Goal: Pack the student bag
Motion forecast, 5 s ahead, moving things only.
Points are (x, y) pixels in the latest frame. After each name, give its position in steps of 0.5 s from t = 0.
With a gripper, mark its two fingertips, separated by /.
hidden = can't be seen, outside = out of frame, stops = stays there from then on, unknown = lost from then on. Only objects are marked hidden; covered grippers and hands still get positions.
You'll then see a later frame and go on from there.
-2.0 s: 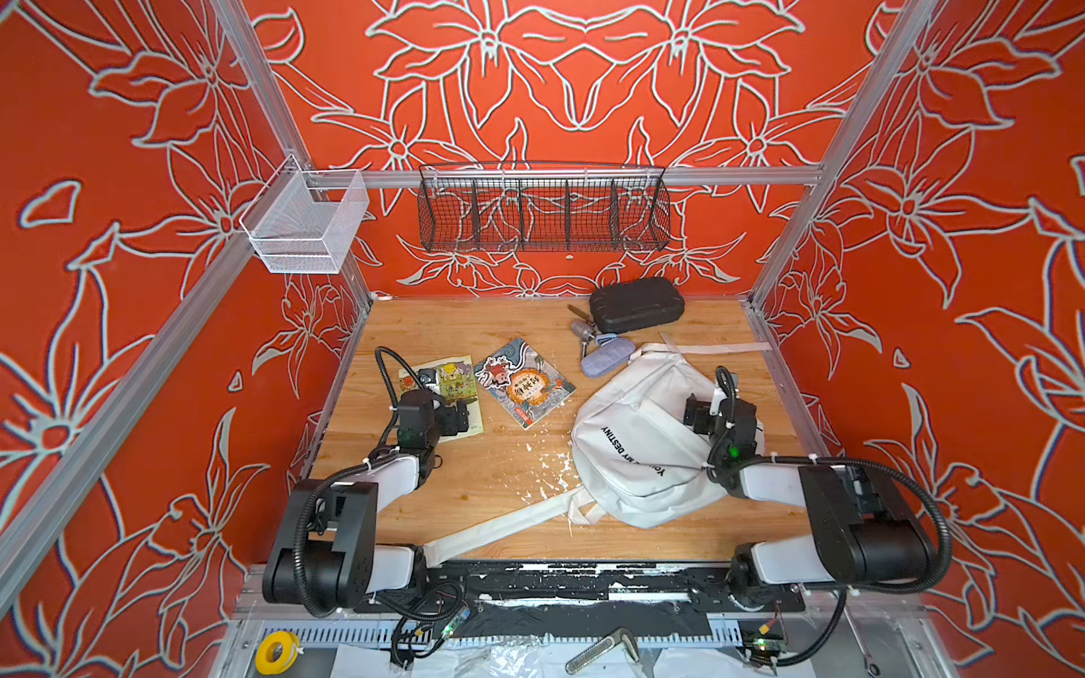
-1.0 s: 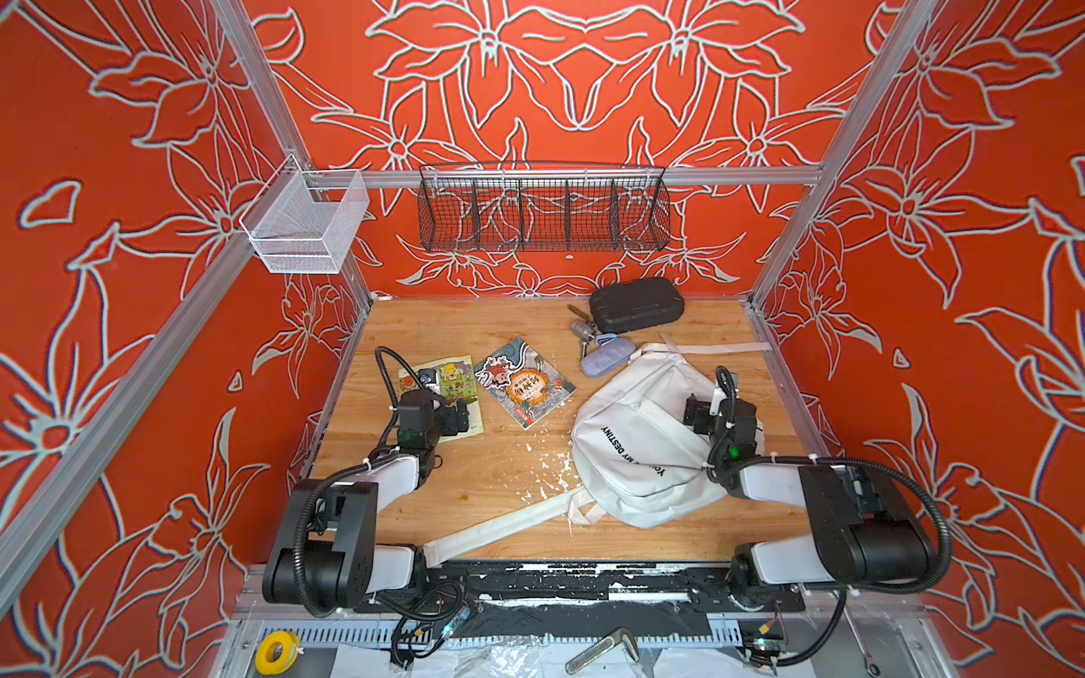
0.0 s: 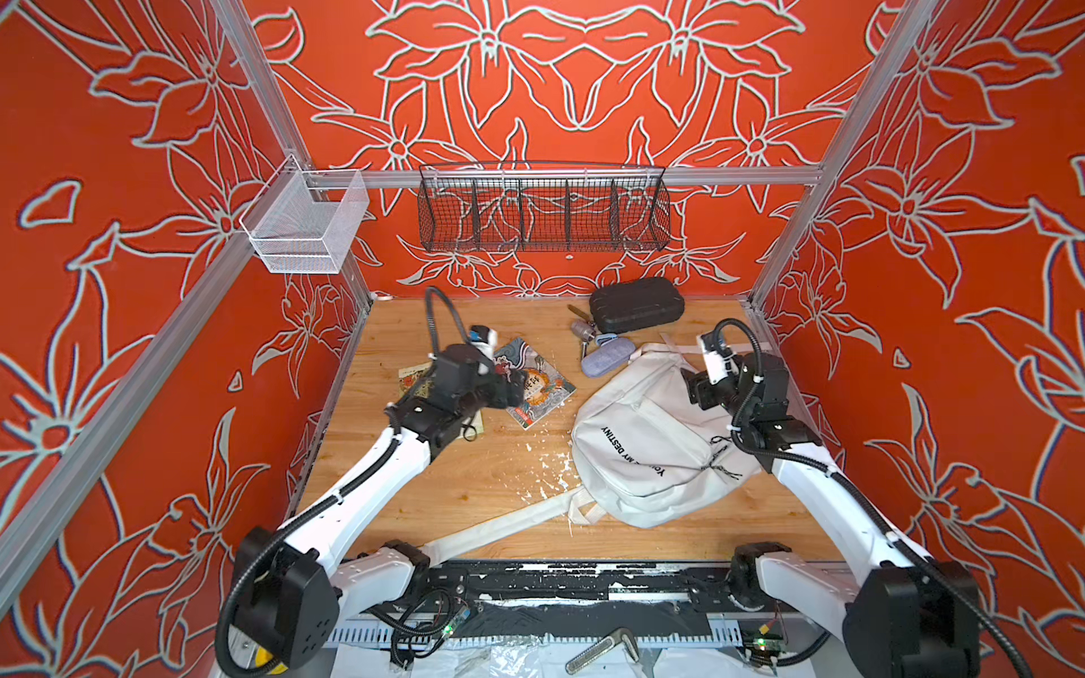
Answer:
white backpack with black lettering: (661, 437) (661, 437) (663, 437) (664, 435) (656, 430) (646, 427) (645, 426) (639, 427) (629, 429) stops
robot's left gripper: (486, 370)/(523, 374) (560, 430)/(591, 446) (586, 435)/(611, 448) (586, 443)/(612, 454) (576, 413)/(576, 413) (554, 412)/(584, 421) (577, 458)/(597, 463) (569, 457)/(569, 457) (555, 445)/(556, 445) (549, 441)/(550, 441) (542, 440)/(543, 441)
robot's right gripper: (680, 370)/(710, 357) (666, 431)/(682, 400) (671, 452)/(685, 419) (674, 457)/(687, 423) (668, 466)/(677, 433) (655, 464)/(658, 442) (633, 458)/(638, 441) (646, 446)/(651, 425) (632, 479)/(630, 449) (639, 475)/(639, 447) (656, 486)/(658, 455)

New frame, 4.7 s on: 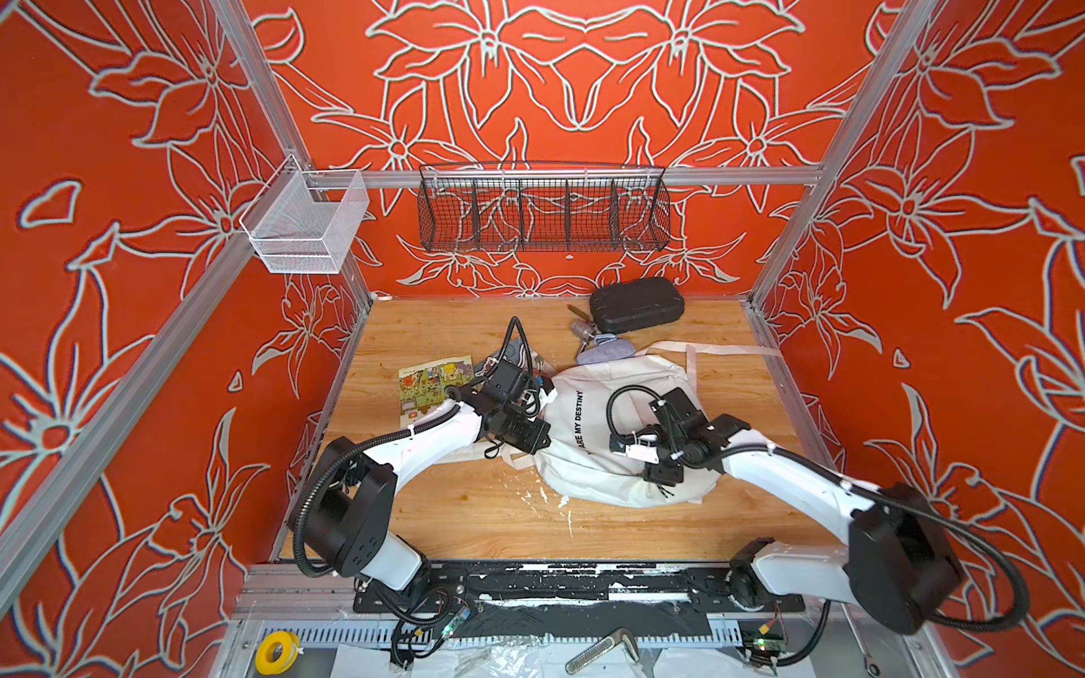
robot's left gripper: (548, 442)/(548, 442) (543, 440)/(543, 440) (543, 439)/(543, 439) (542, 438)/(542, 439) (533, 405)/(555, 422) (563, 415)/(578, 439) (571, 425)/(580, 446) (603, 442)/(609, 459) (610, 431)/(618, 449) (611, 448)/(617, 469) (620, 443)/(626, 458)
robot's right gripper: (644, 475)/(645, 446) (655, 491)/(655, 464) (644, 483)/(644, 466) (649, 475)/(649, 475) (640, 450)/(640, 450) (633, 454)/(633, 454) (627, 450)/(627, 450) stops

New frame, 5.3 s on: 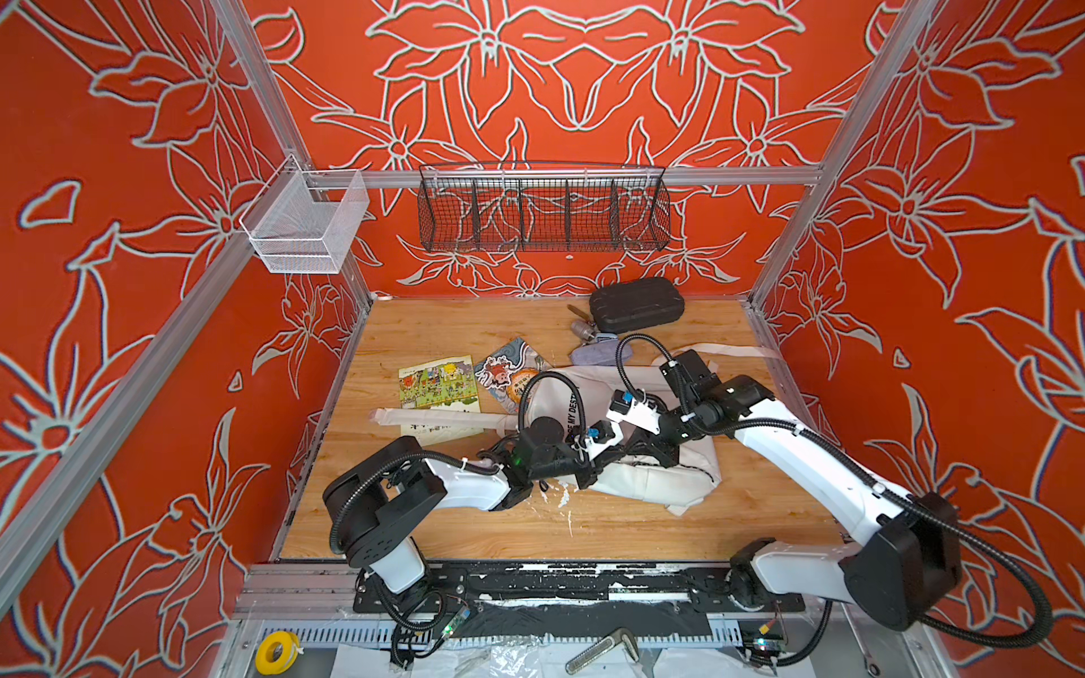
robot's left gripper: (625, 448)/(627, 454) (622, 451)/(622, 451) (618, 443)/(618, 443) (619, 439)/(620, 439) (621, 435)/(621, 435) (621, 434)/(621, 434) (619, 433)/(619, 433) (578, 414)/(578, 414) (556, 416)/(556, 416) stops
robot's right gripper: (624, 452)/(624, 452) (645, 436)/(653, 415) (634, 464)/(639, 445) (622, 461)/(626, 442) (620, 462)/(623, 445) (617, 458)/(620, 442) (615, 452)/(616, 448) (625, 454)/(626, 450) (635, 462)/(636, 457) (601, 471)/(603, 447) (565, 462)/(565, 462)

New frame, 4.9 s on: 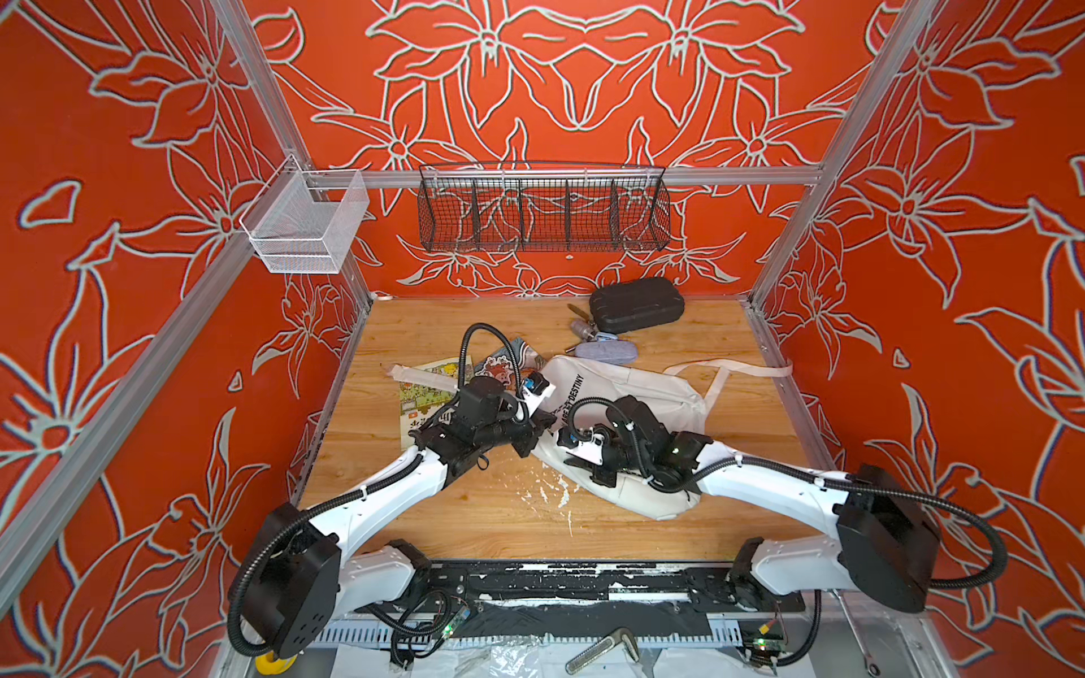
robot's left gripper: (556, 419)/(556, 419) (550, 407)/(550, 407) (533, 400)/(550, 414) (505, 397)/(531, 401) (513, 434)/(536, 435) (523, 441)/(538, 441) (529, 445)/(529, 445) stops
robot's right gripper: (566, 464)/(567, 456) (563, 481)/(563, 481) (558, 486)/(558, 468) (569, 432)/(572, 415) (546, 429)/(547, 413) (536, 420)/(536, 420) (539, 412)/(539, 412) (544, 392)/(544, 392) (544, 391)/(544, 391) (540, 417)/(541, 401) (534, 429)/(533, 414)

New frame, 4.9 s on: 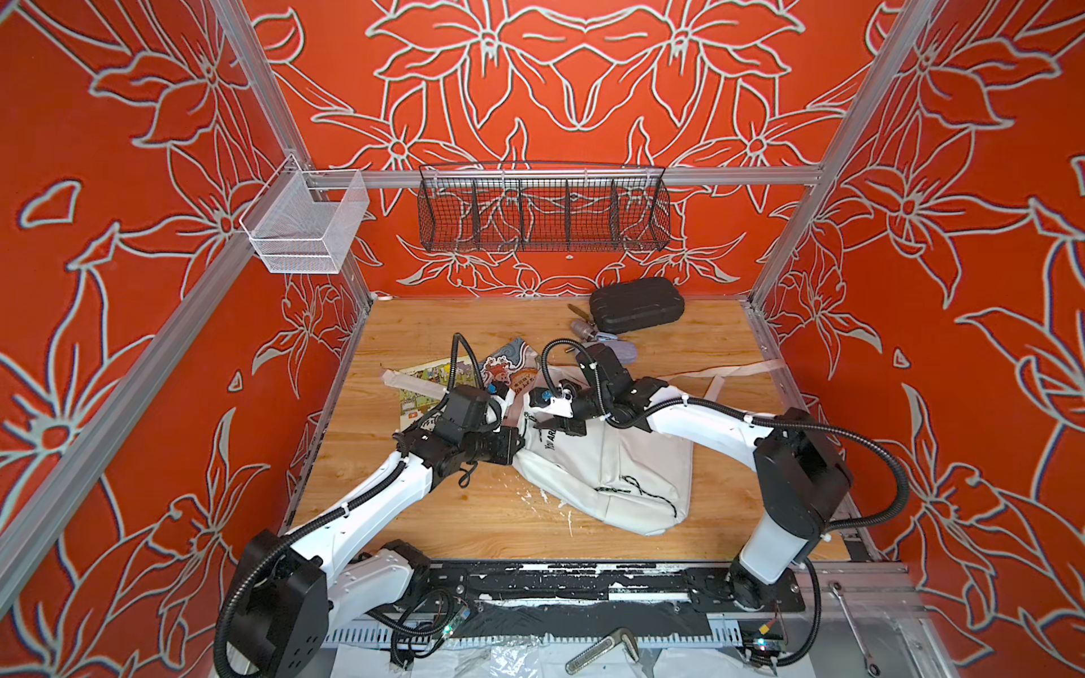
white backpack with black lettering: (605, 449) (605, 449) (605, 447) (609, 447) (612, 448) (614, 452) (615, 458) (614, 467) (606, 472) (597, 473) (592, 470)
robot's left gripper: (524, 442)/(524, 442) (526, 443)/(526, 443) (524, 438)/(524, 439) (513, 431)/(515, 432) (509, 422)/(534, 426) (530, 416)/(535, 415) (538, 423)/(538, 423) (519, 438)/(520, 439) (512, 395)/(537, 405) (528, 387)/(545, 395) (537, 390)/(538, 390)
robot's right gripper: (535, 427)/(534, 411) (529, 420)/(531, 412) (533, 398)/(533, 398) (537, 400)/(537, 400) (537, 397)/(537, 397) (536, 396)/(536, 396) (561, 373)/(561, 373) (579, 368)/(579, 368) (559, 374)/(559, 374) (554, 375)/(554, 375) (551, 372)/(551, 372)

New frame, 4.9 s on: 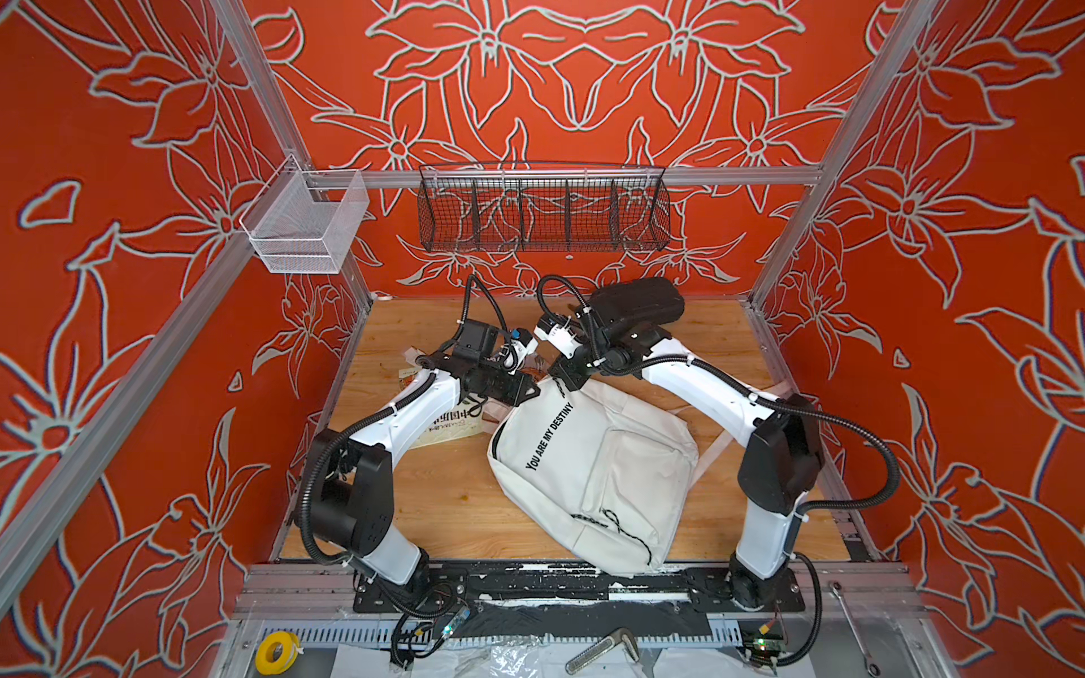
white backpack with black lettering: (595, 471) (581, 465) (564, 460) (574, 453) (608, 452) (625, 457) stops
robot's left gripper: (539, 392)/(539, 392) (521, 385)/(522, 385) (507, 375)/(507, 375) (497, 384)/(497, 384) (530, 400)/(530, 399) (524, 400)/(548, 398) (480, 375)/(502, 363) (491, 396)/(509, 379) (495, 401)/(512, 383) (496, 396)/(513, 378) (497, 386)/(514, 370)
robot's right gripper: (549, 373)/(549, 373) (565, 384)/(565, 384) (580, 383)/(580, 383) (605, 379)/(605, 379) (632, 370)/(632, 370) (642, 352)/(656, 348) (543, 334)/(555, 325) (531, 357)/(545, 350) (534, 367)/(549, 360) (530, 369)/(544, 365) (532, 372)/(539, 374)

